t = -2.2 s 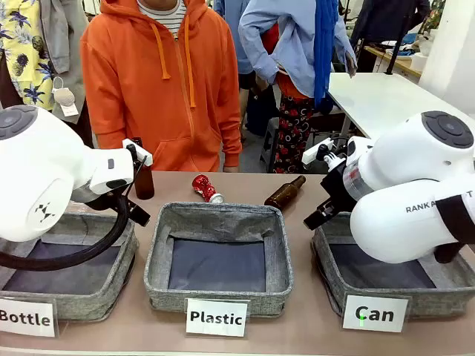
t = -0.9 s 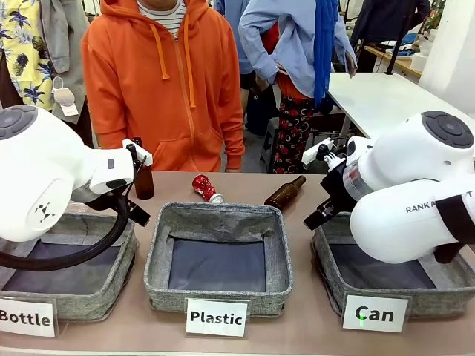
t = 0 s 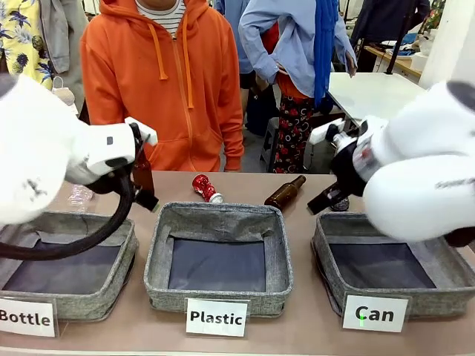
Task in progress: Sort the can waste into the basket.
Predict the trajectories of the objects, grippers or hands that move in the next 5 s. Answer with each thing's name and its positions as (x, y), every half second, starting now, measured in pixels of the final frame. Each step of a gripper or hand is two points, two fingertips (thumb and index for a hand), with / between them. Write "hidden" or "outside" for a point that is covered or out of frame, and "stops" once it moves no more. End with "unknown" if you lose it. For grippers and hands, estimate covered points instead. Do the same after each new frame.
brown glass bottle: (285, 193) (285, 193) (285, 193) (285, 193) (283, 190) (262, 170) (196, 127) (140, 128) (96, 196) (72, 245) (78, 266)
hand on the left: outside outside outside outside outside (138, 156)/(134, 165) (150, 113)/(149, 132) (143, 116)/(138, 140) (106, 187)/(86, 212) (85, 232)/(55, 257) (87, 237)/(52, 262)
hand on the right: outside outside (255, 157)/(265, 160) (263, 184)/(282, 183) (271, 190)/(291, 199) (255, 167)/(272, 175) (197, 125)/(200, 131) (176, 115)/(172, 121) (208, 155)/(210, 161) (228, 179)/(232, 185) (228, 179)/(232, 185)
robot's left gripper: (154, 210)/(126, 193) (125, 179)/(104, 179) outside outside outside outside (99, 143)/(73, 161) outside outside outside outside
robot's right gripper: (336, 196)/(308, 211) (363, 185)/(334, 180) (445, 170)/(440, 133) outside stops

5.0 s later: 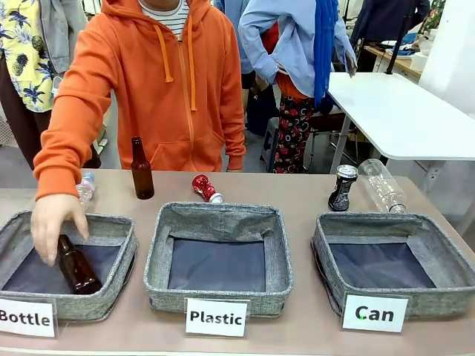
large clear plastic bottle: (382, 186) (382, 186) (382, 186) (382, 186) (382, 186) (382, 186) (382, 186) (382, 186) (384, 187) (396, 132) (329, 150)
hand on the left: (87, 237)/(52, 262) (114, 101)/(114, 110) (142, 141)/(137, 150) outside outside outside outside outside outside outside outside
hand on the right: (228, 179)/(232, 185) outside outside outside outside outside (311, 170)/(325, 173) (360, 172)/(387, 174) (362, 185)/(389, 176) (370, 139)/(397, 117) (316, 148)/(342, 134)
robot's left gripper: outside outside outside (37, 120)/(17, 150) (119, 162)/(91, 178) (133, 155)/(102, 177) (206, 166)/(168, 180) (210, 166)/(177, 174) (213, 177)/(181, 181) (217, 170)/(186, 178) (217, 160)/(185, 172)

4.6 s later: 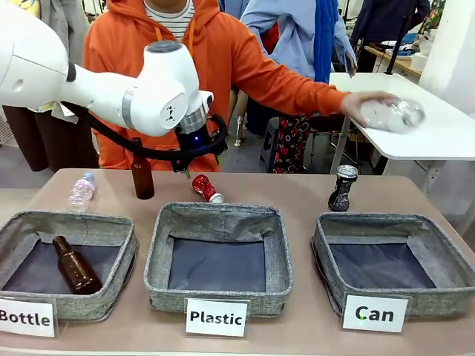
large clear plastic bottle: (392, 115) (313, 159) (246, 201) (224, 236) (212, 257) (213, 259) (214, 262) stops
hand on the left: outside outside outside outside outside outside outside outside (131, 159)/(128, 167) outside (93, 158)/(68, 165)
hand on the right: (365, 126)/(393, 101) (303, 154)/(329, 142) (253, 179)/(277, 177) (246, 191)/(272, 188) (253, 171)/(271, 169) outside outside outside outside outside outside
robot's left gripper: (218, 166)/(189, 177) (206, 151)/(171, 162) (24, 73)/outside outside outside (44, 97)/(9, 131) (170, 148)/(133, 161) (184, 149)/(148, 161) (193, 133)/(164, 157) (221, 133)/(193, 156) (229, 157)/(199, 172)

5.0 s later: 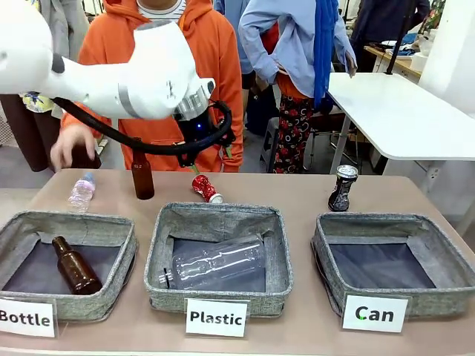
small plastic bottle with blue cap: (82, 192) (82, 192) (82, 160) (140, 140) (213, 204) (241, 266) (245, 280) stops
hand on the left: (93, 158)/(68, 165) (95, 187)/(68, 192) (97, 163)/(71, 174) (160, 133)/(144, 154) (230, 193)/(232, 210) (243, 232)/(256, 247) (202, 156)/(213, 166) outside outside outside outside
robot's left gripper: (229, 157)/(199, 172) (218, 145)/(170, 172) (105, 82)/(64, 130) outside outside outside outside outside (120, 91)/(86, 126) (204, 146)/(168, 159) (235, 159)/(200, 161)

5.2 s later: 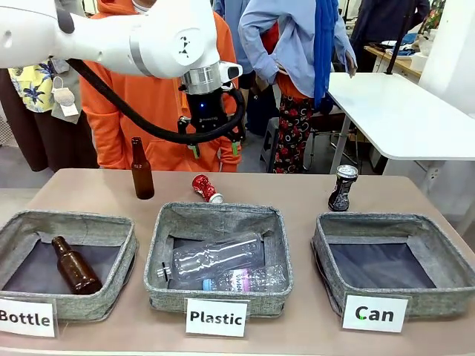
brown glass bottle: (142, 170) (142, 170) (142, 170) (142, 170) (135, 173) (94, 192) (53, 212) (31, 248) (35, 269) stops
hand on the left: outside (134, 164)/(129, 171) (127, 137)/(121, 145) (137, 133)/(122, 144) (148, 167)/(144, 170) (108, 194)/(98, 199) (68, 222)/(51, 227) (47, 259)/(24, 265) (50, 264)/(16, 278) (51, 220)/(35, 229) (107, 179)/(99, 188)
robot's left gripper: (235, 156)/(201, 158) (239, 153)/(206, 157) (242, 156)/(210, 163) (197, 92)/(159, 110) (48, 11)/(17, 58) outside outside outside outside outside (20, 86)/(5, 131)

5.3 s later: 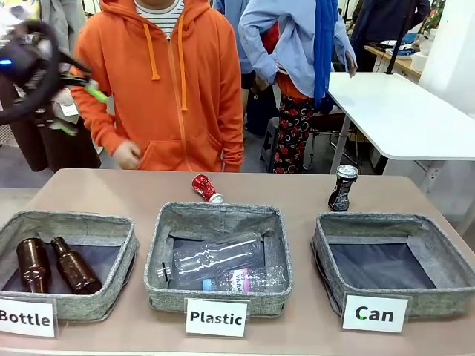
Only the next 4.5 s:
robot's left gripper: (95, 100)/(68, 131) (182, 141)/(148, 152) (219, 149)/(189, 156) (226, 160)/(196, 166) (226, 158)/(196, 164) (218, 166)/(191, 172) (221, 179)/(195, 186) (223, 186)/(198, 195) (219, 191)/(200, 197) (211, 195)/(208, 195)

